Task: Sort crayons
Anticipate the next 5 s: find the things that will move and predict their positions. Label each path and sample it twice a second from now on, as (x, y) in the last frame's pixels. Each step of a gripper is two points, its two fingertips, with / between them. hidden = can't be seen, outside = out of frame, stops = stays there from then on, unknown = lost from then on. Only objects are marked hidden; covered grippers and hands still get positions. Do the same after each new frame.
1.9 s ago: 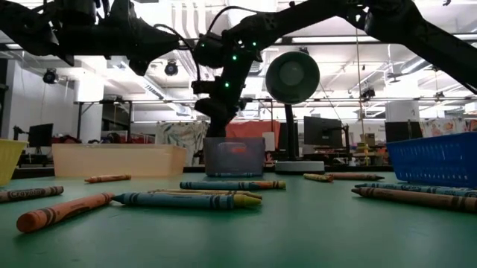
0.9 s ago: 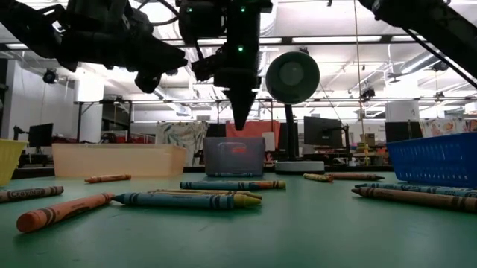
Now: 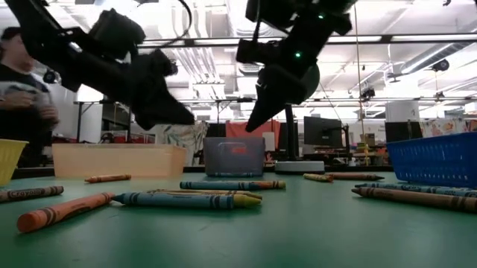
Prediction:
robot's left gripper: (192, 123)/(192, 120) (216, 148)/(216, 148) (214, 152)/(215, 154) (209, 156)/(210, 159) (210, 155)/(211, 158) (210, 155)/(211, 159) (214, 155)/(216, 159) (220, 168)/(222, 173) (219, 172)/(221, 177) (214, 160)/(214, 162) (224, 168)/(224, 172)
robot's right gripper: (248, 128)/(248, 128) (256, 136)/(256, 136) (247, 130)/(247, 130) (249, 148)/(249, 148) (252, 149)/(252, 148) (254, 148)/(254, 148) (255, 148)/(255, 148) (255, 148)/(255, 148) (254, 148)/(254, 148) (250, 140)/(250, 140) (248, 136)/(249, 136)

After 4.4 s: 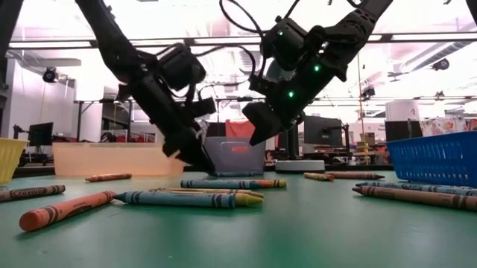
blue crayon: (233, 175) (236, 174) (237, 172) (218, 157) (127, 123) (37, 89) hidden hidden hidden hidden hidden
robot's left gripper: (212, 164)/(212, 168) (224, 165)/(225, 168) (224, 174)/(224, 176) (218, 147)/(218, 147) (186, 90)/(186, 90) (5, 68)/(5, 68) outside outside (60, 85)/(57, 83) (126, 68)/(124, 67) (132, 94)/(131, 93)
robot's right gripper: (252, 142)/(252, 142) (249, 136)/(249, 136) (247, 136)/(248, 136) (246, 118)/(246, 118) (243, 73)/(243, 73) (244, 73)/(244, 73) (242, 72)/(242, 72) (242, 72)/(242, 72) (244, 68)/(244, 68) (257, 76)/(257, 76) (288, 98)/(288, 98)

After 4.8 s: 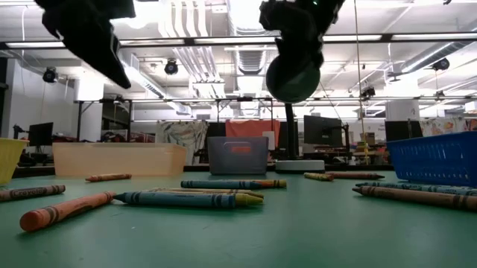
brown crayon: (356, 176) (356, 176) (356, 176) (356, 176) (356, 176) (356, 176) (349, 172) (339, 165) (282, 135) (224, 95) (232, 130)
robot's left gripper: (128, 88)/(127, 87) (142, 79)/(142, 77) (142, 74)/(144, 72) (146, 74)/(148, 72) stops
robot's right gripper: (275, 89)/(275, 89) (306, 107)/(306, 107) (332, 133)/(332, 133) (338, 149)/(338, 149) (332, 159)/(333, 158) (340, 180)/(342, 178) (337, 179)/(337, 179) (324, 164)/(324, 164) (268, 129)/(268, 129) (221, 86)/(221, 86) (225, 114)/(225, 114)

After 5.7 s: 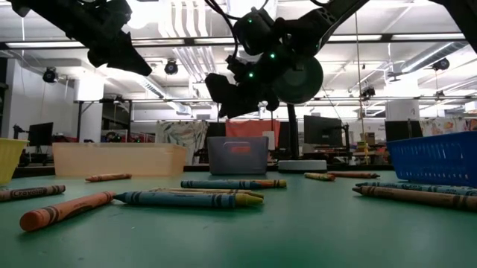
robot's left gripper: (148, 73)/(149, 72) (145, 76)/(147, 74) (140, 81)/(142, 77) (139, 102)/(142, 97) (116, 134)/(119, 132) (111, 160)/(115, 161) (112, 167)/(115, 169) (111, 175)/(115, 177) (117, 178)/(121, 180) stops
robot's right gripper: (221, 114)/(228, 115) (195, 82)/(203, 86) (239, 82)/(243, 84) (277, 90)/(279, 91) (276, 90)/(276, 90) (276, 90)/(276, 90) (274, 90)/(275, 90) stops

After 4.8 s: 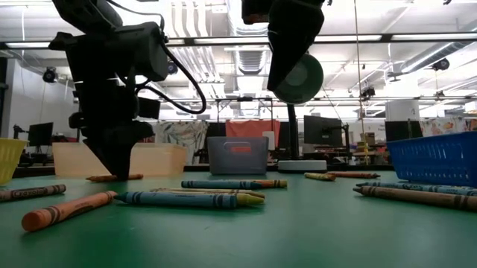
orange crayon: (115, 178) (116, 178) (117, 178) (118, 178) (120, 178) (124, 164) (177, 82) (180, 61) (182, 39) (189, 28) (217, 59)
robot's left gripper: (117, 178)/(122, 181) (121, 178)/(125, 181) (124, 180)/(127, 182) (124, 179)/(129, 182) (128, 184)/(129, 185) (134, 164)/(134, 164) (187, 72)/(187, 71) (184, 8)/(184, 8) (186, 15)/(186, 15) (187, 12)/(187, 12) (185, 25)/(184, 17)
robot's right gripper: (272, 89)/(272, 89) (271, 89)/(271, 89) (268, 88)/(269, 88) (268, 88)/(269, 88) (268, 88)/(269, 88) (276, 92)/(275, 92) (230, 119)/(230, 120) (188, 38)/(192, 43) (177, 23)/(180, 30) (168, 26)/(170, 30) (183, 53)/(183, 53)

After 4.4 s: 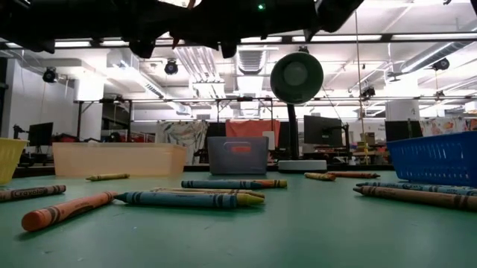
orange crayon: (183, 22) (211, 52) (239, 83) (359, 78) (432, 85) (459, 125) hidden hidden hidden hidden hidden
robot's left gripper: (187, 14)/(187, 14) (187, 19)/(185, 12) (179, 51)/(181, 49) (177, 43)/(180, 39) (176, 33)/(179, 23) (178, 43)/(181, 32) (184, 56)/(187, 45) (193, 102)/(200, 95) (115, 129)/(122, 130) (114, 140)/(123, 142) (115, 146)/(124, 151)
robot's right gripper: (168, 26)/(171, 30) (176, 42)/(176, 42) (241, 101)/(242, 102) (385, 93)/(385, 94) (470, 91)/(470, 91) (459, 137)/(462, 137) (417, 115)/(428, 118) (303, 61)/(311, 64) (310, 81)/(311, 84) (306, 79)/(303, 82) (298, 79)/(295, 84)

